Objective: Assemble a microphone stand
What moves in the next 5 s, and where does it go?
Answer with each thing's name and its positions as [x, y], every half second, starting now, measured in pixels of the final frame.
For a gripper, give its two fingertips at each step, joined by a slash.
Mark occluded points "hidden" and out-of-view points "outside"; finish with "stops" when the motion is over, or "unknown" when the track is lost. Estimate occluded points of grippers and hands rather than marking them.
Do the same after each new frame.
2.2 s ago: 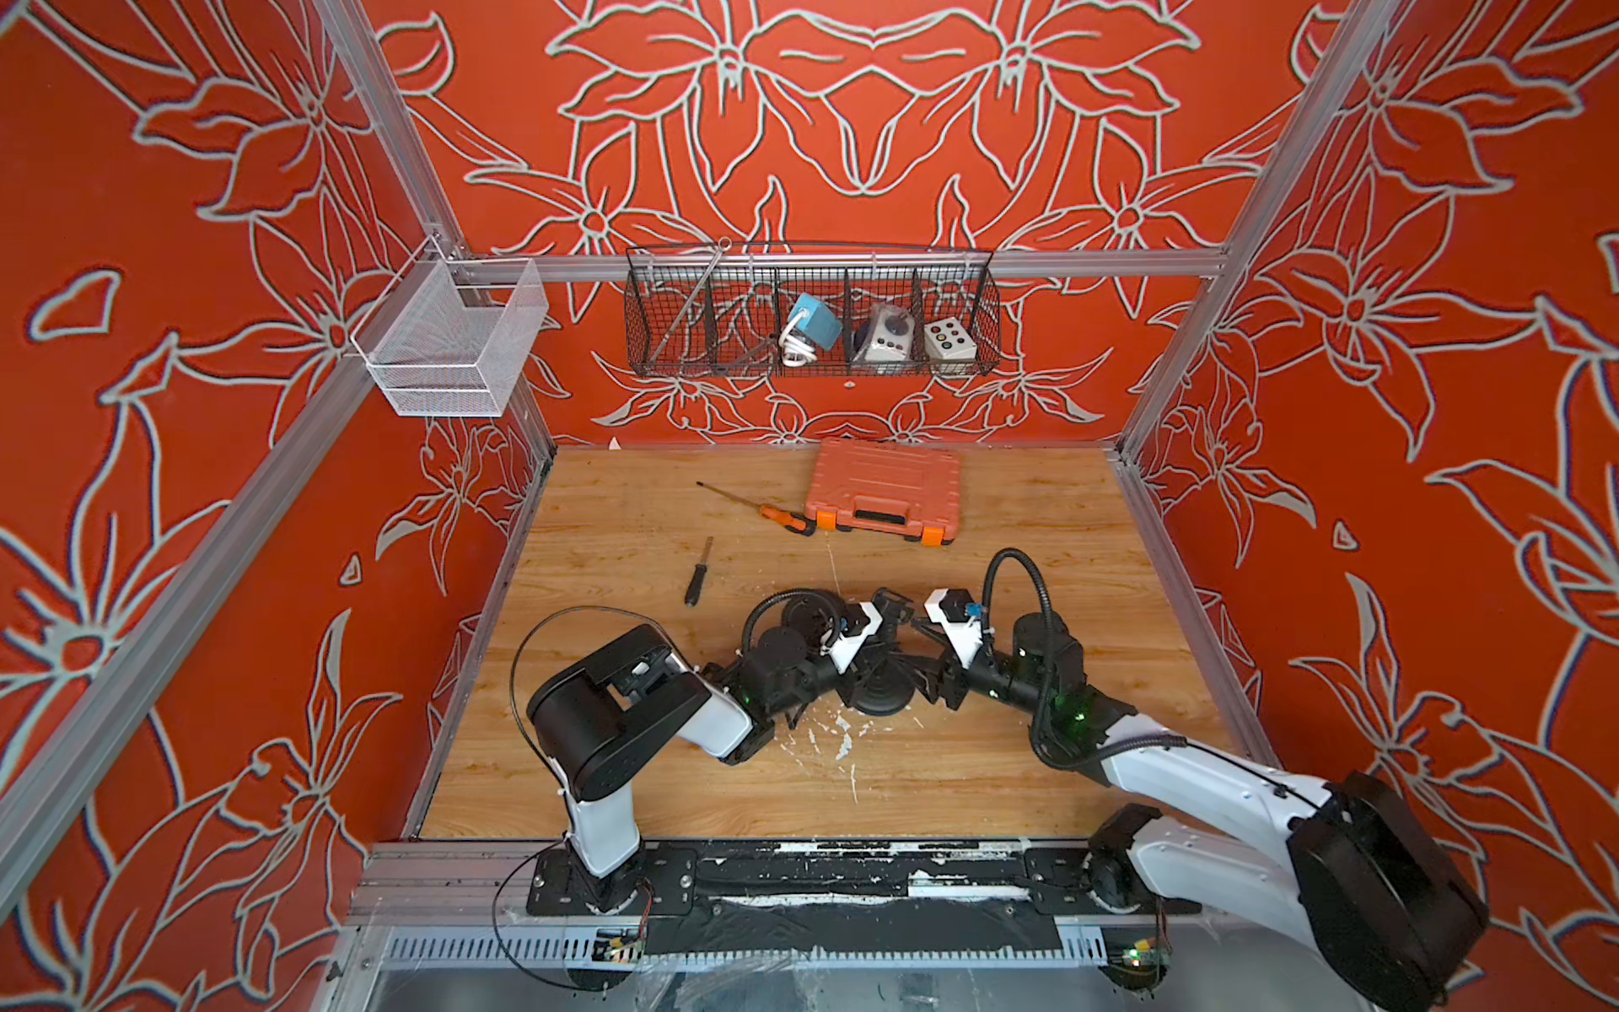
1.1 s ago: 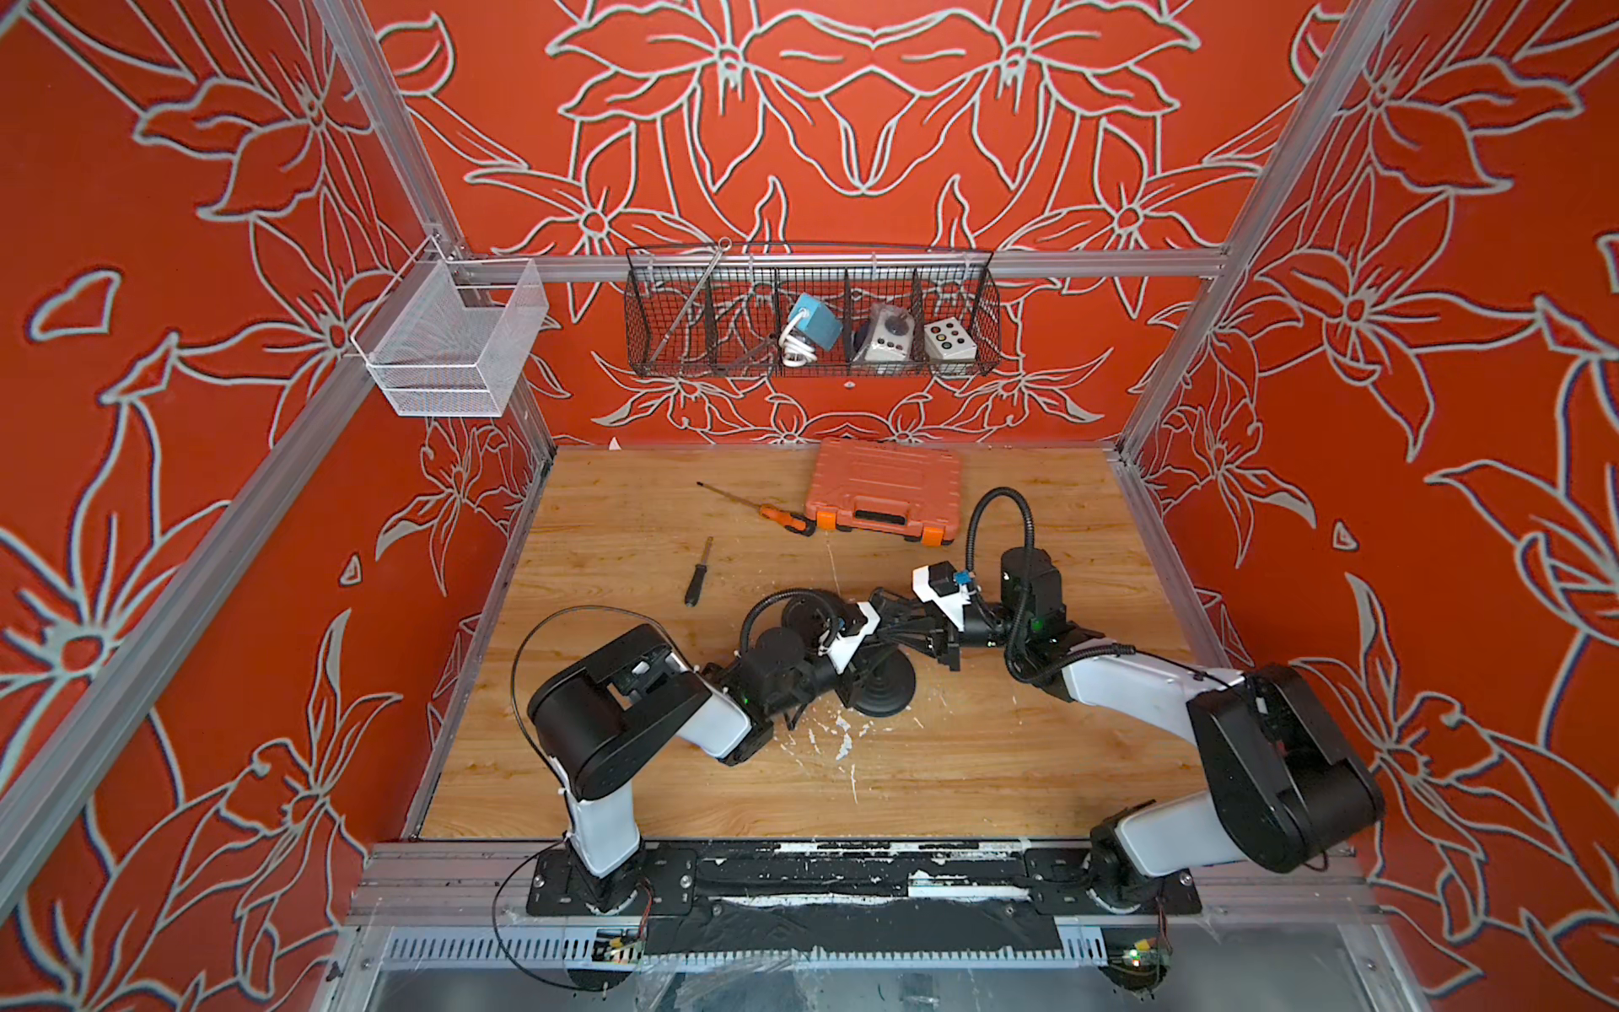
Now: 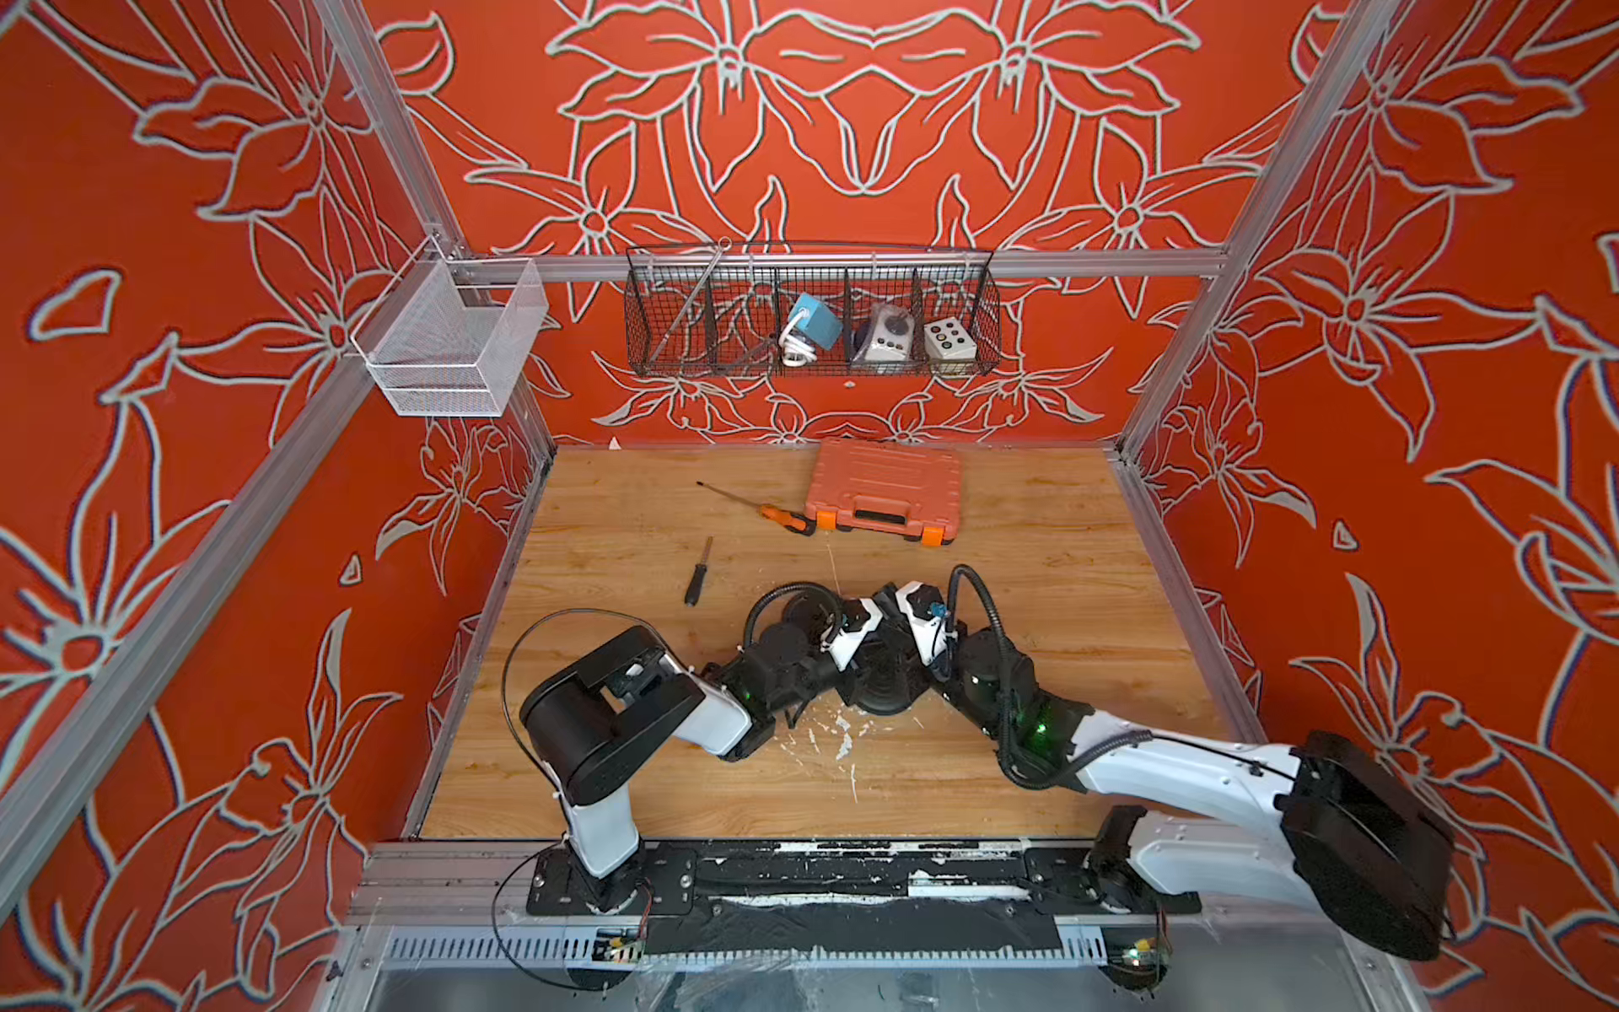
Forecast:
black round stand base: [883, 678] [883, 678] [883, 678] [883, 678] [883, 678] [898, 643] [885, 615] [873, 617] [858, 617] [844, 617] [830, 617]
black pole with microphone clip: [888, 627] [890, 627] [890, 627] [890, 627] [893, 625] [916, 579] [916, 534] [903, 529] [887, 530] [871, 532] [855, 534]
robot's left gripper: [891, 636]/[895, 642] [892, 637]/[896, 643] [892, 638]/[897, 644] [893, 638]/[897, 644] [875, 637]/[895, 661] [855, 612]/[886, 627] [809, 638]/[836, 616] [831, 649]/[849, 613] [839, 641]/[848, 617] [836, 636]/[839, 627] [827, 624]/[829, 616]
robot's right gripper: [877, 626]/[889, 617] [907, 639]/[931, 613] [890, 646]/[905, 617] [878, 631]/[888, 611] [881, 623]/[887, 610] [902, 582]/[911, 570] [902, 528]/[912, 521] [891, 521]/[900, 516] [873, 522]/[882, 516] [854, 532]/[864, 524] [846, 521]/[861, 516]

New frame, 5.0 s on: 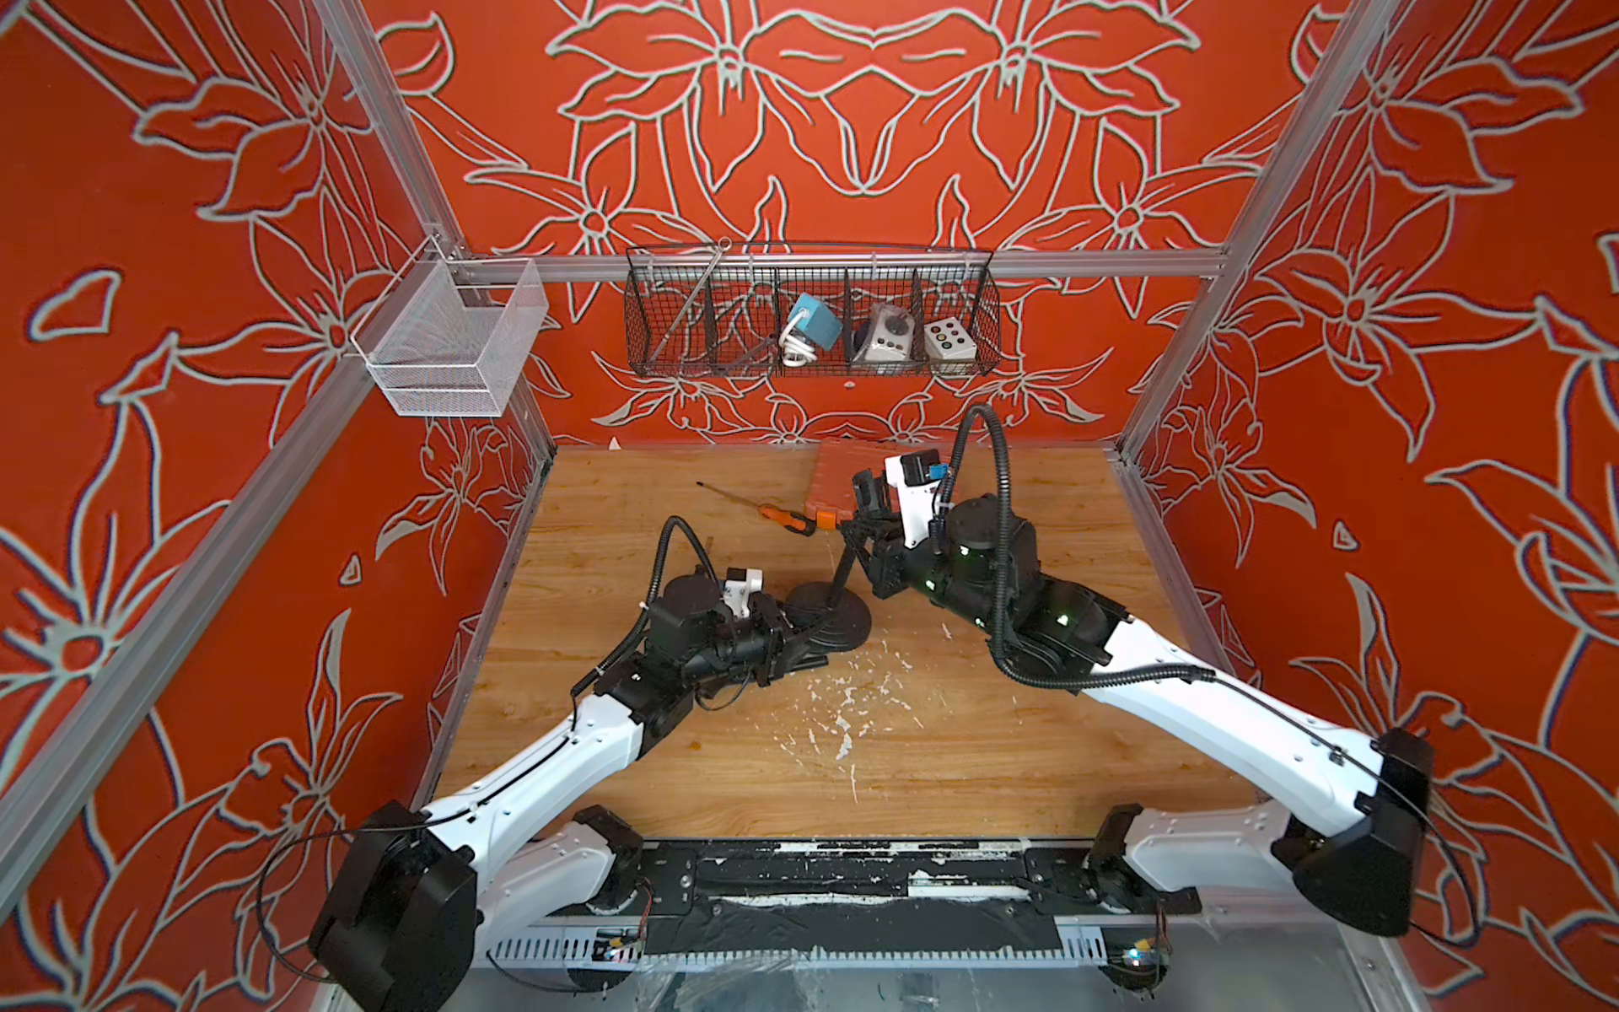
black round stand base: [830, 617] [820, 611] [816, 599] [827, 592] [831, 595] [832, 595] [829, 594] [827, 592] [827, 595] [855, 619] [882, 643]
black pole with microphone clip: [855, 534] [843, 524] [838, 510] [849, 504] [853, 506] [855, 501] [859, 503] [864, 507] [820, 526] [827, 550] [834, 575]
robot's left gripper: [827, 624]/[829, 616] [817, 613]/[819, 605] [816, 604]/[818, 596] [827, 598]/[829, 590] [830, 603]/[831, 595] [830, 606]/[832, 597] [829, 604]/[831, 596] [830, 599]/[831, 591] [828, 605]/[831, 598] [852, 647]/[857, 643] [899, 661]/[906, 658]
robot's right gripper: [846, 521]/[861, 516] [837, 517]/[875, 503] [847, 559]/[868, 538] [844, 582]/[854, 559] [834, 566]/[841, 549] [834, 553]/[838, 547] [834, 548]/[844, 545] [835, 556]/[863, 538] [880, 560]/[904, 550] [914, 575]/[943, 573] [946, 587]/[979, 590]

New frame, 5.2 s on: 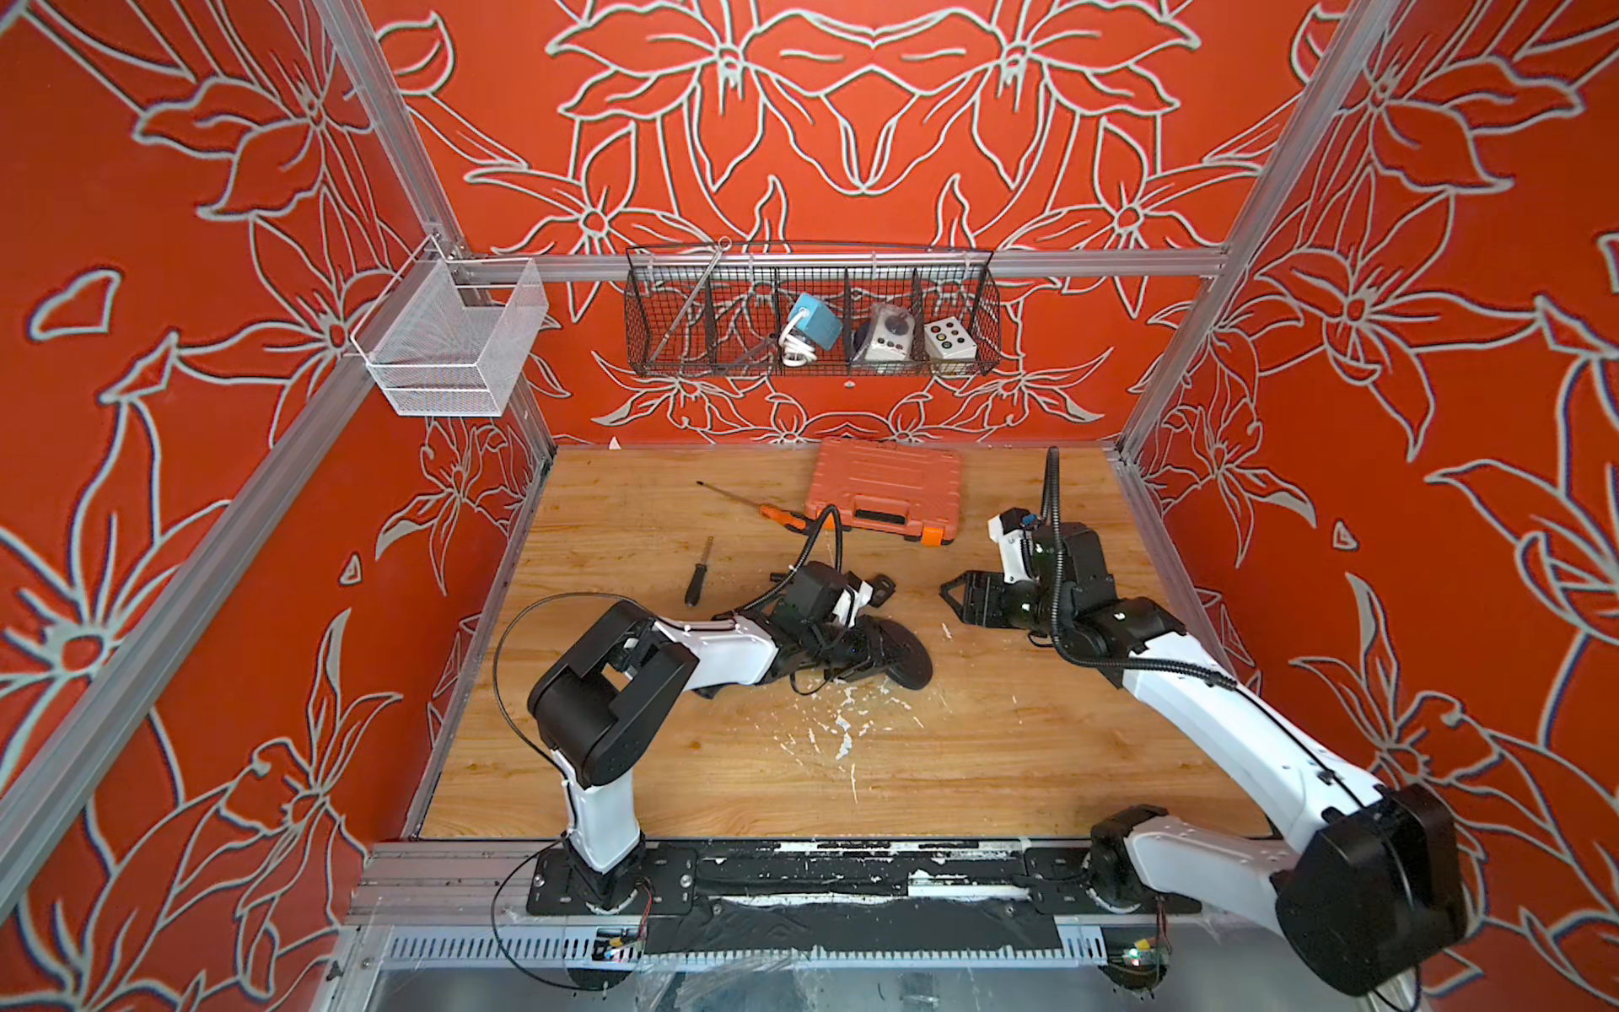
black pole with microphone clip: [837, 584] [837, 584] [837, 584] [837, 584] [837, 584] [839, 580] [863, 557] [872, 562] [874, 570] [873, 573] [867, 561]
robot's left gripper: [894, 665]/[908, 658] [818, 658]/[847, 651] [771, 659]/[802, 657] [763, 662]/[795, 660] [764, 657]/[796, 655] [773, 645]/[806, 642] [749, 595]/[783, 587] [768, 549]/[799, 553] [821, 563]/[843, 576] [835, 587]/[855, 601] [845, 601]/[849, 604]
robot's right gripper: [944, 589]/[980, 593] [936, 601]/[968, 602] [898, 595]/[932, 590] [866, 594]/[886, 566] [851, 584]/[859, 559] [848, 594]/[851, 581] [880, 570]/[882, 555] [896, 564]/[893, 550] [893, 556]/[888, 546] [883, 561]/[877, 553] [878, 559]/[871, 548]

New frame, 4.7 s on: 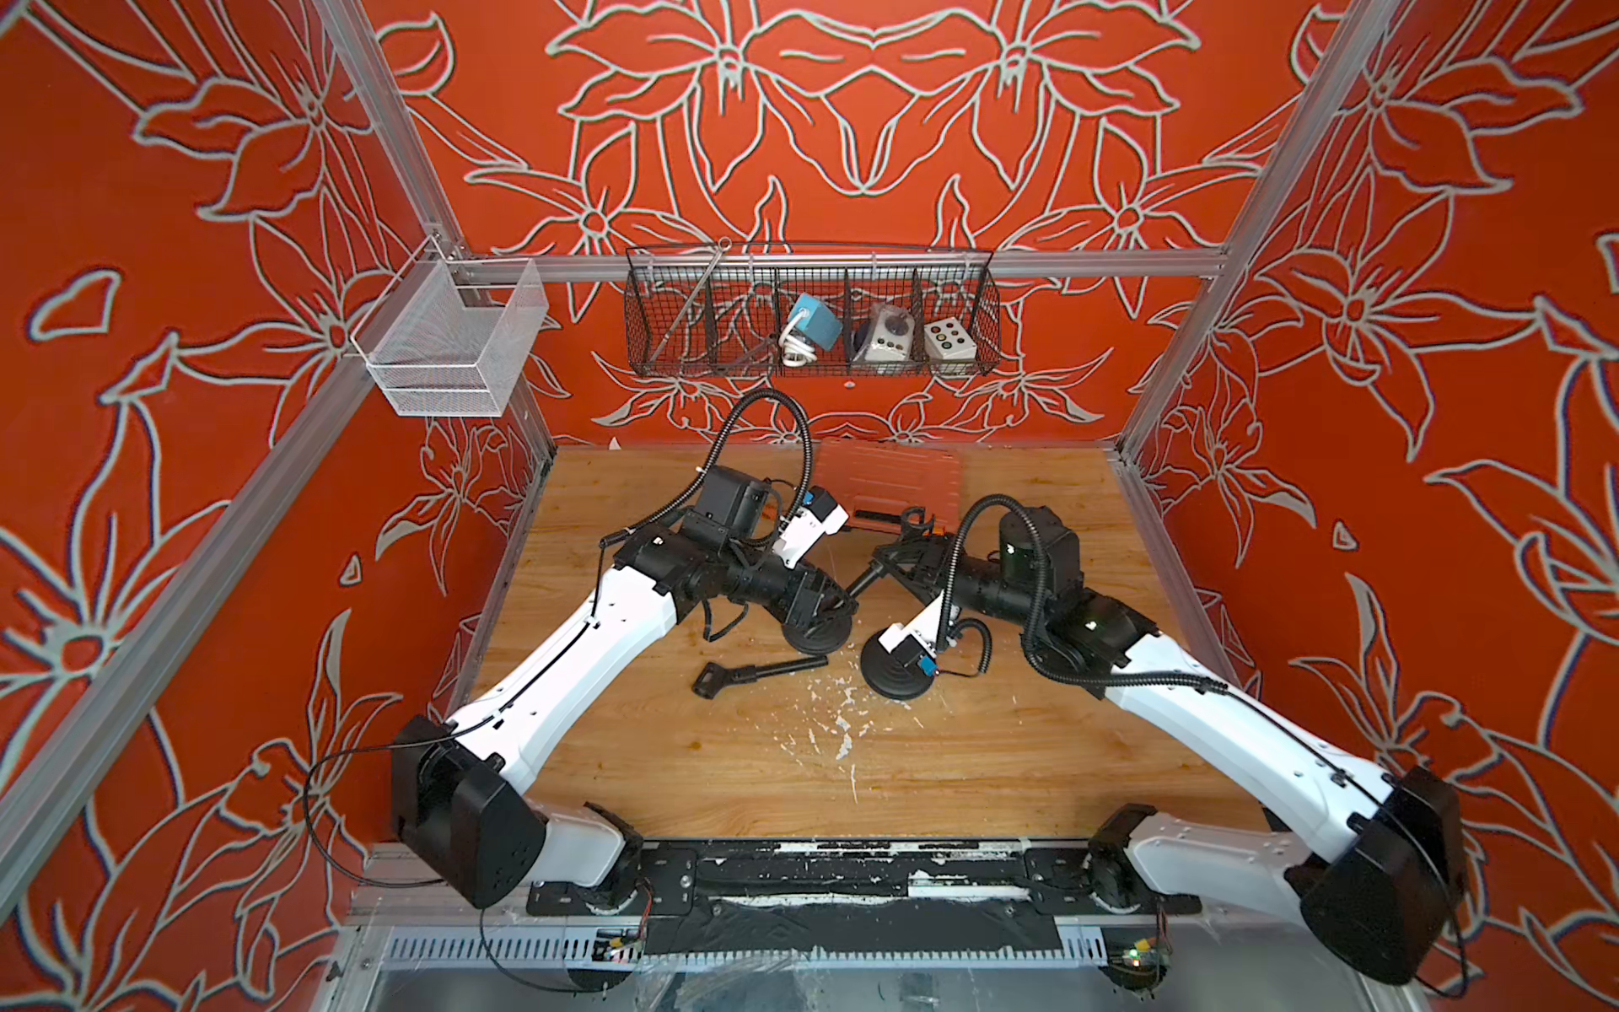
black pole with microphone clip: [873, 572] [863, 554] [847, 524] [844, 531] [852, 529] [865, 533] [893, 551] [928, 600] [912, 610] stops
robot's left gripper: [836, 594]/[855, 608] [843, 589]/[848, 592] [841, 553]/[846, 554] [837, 563]/[843, 564] [847, 565]/[851, 566] [855, 566]/[860, 568] [826, 581]/[852, 590] [829, 627]/[854, 642] [827, 646]/[850, 665] stops
robot's right gripper: [881, 561]/[875, 552] [880, 557]/[871, 530] [869, 546]/[886, 515] [870, 511]/[898, 510] [861, 501]/[876, 513] [858, 501]/[868, 510] [893, 527]/[904, 525] [918, 591]/[929, 581] [896, 605]/[906, 594] stops

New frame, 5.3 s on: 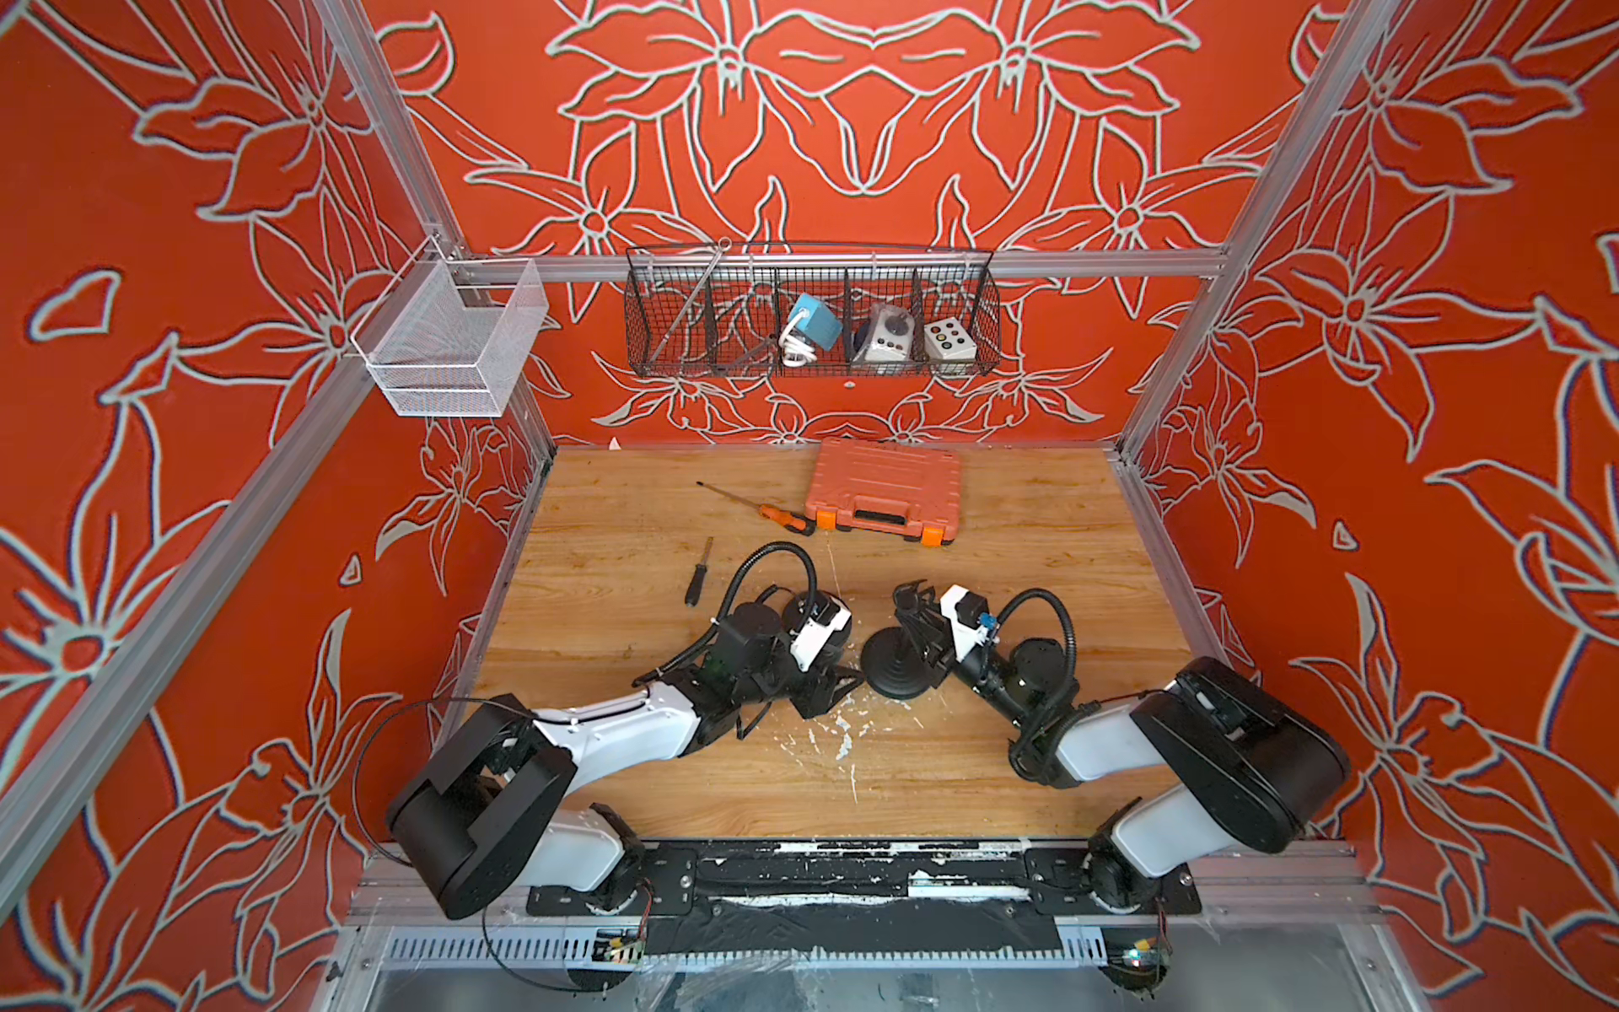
robot's left gripper: [845, 655]/[864, 677] [848, 658]/[866, 680] [872, 639]/[891, 660] [876, 642]/[894, 662] [894, 621]/[910, 637] [909, 632]/[916, 639] [911, 633]/[916, 639] [918, 640]/[923, 646] stops
robot's right gripper: [899, 610]/[910, 599] [900, 604]/[914, 596] [900, 602]/[915, 597] [894, 605]/[909, 599] [891, 605]/[906, 598] [897, 609]/[912, 602] [904, 653]/[933, 625] [925, 656]/[944, 627] [924, 633]/[937, 608] [921, 619]/[929, 601] [914, 613]/[920, 601]

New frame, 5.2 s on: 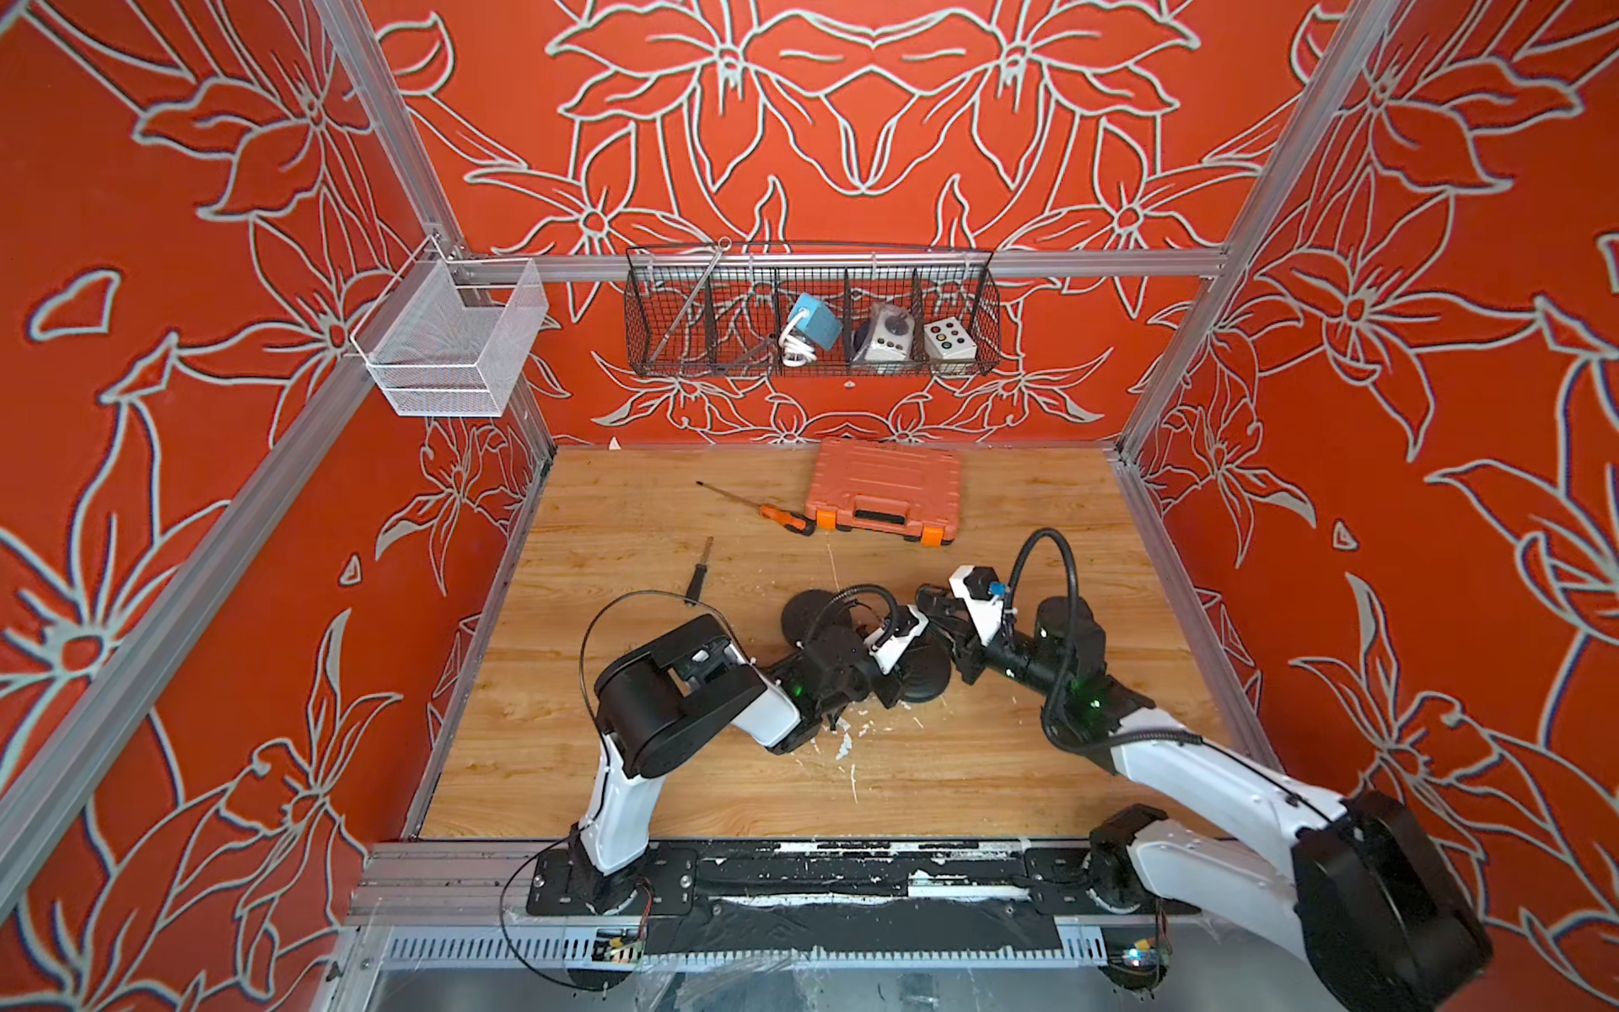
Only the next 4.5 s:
robot's left gripper: [922, 642]/[930, 652] [925, 655]/[938, 673] [938, 650]/[942, 656] [908, 655]/[912, 660] [899, 658]/[903, 663] [899, 659]/[903, 663] [900, 659]/[904, 664] [891, 659]/[906, 675] [909, 633]/[922, 646] [907, 638]/[912, 644]
robot's right gripper: [919, 618]/[929, 608] [940, 623]/[953, 616] [933, 614]/[946, 609] [904, 621]/[916, 613] [899, 658]/[917, 628] [900, 644]/[909, 614] [900, 632]/[904, 618] stops

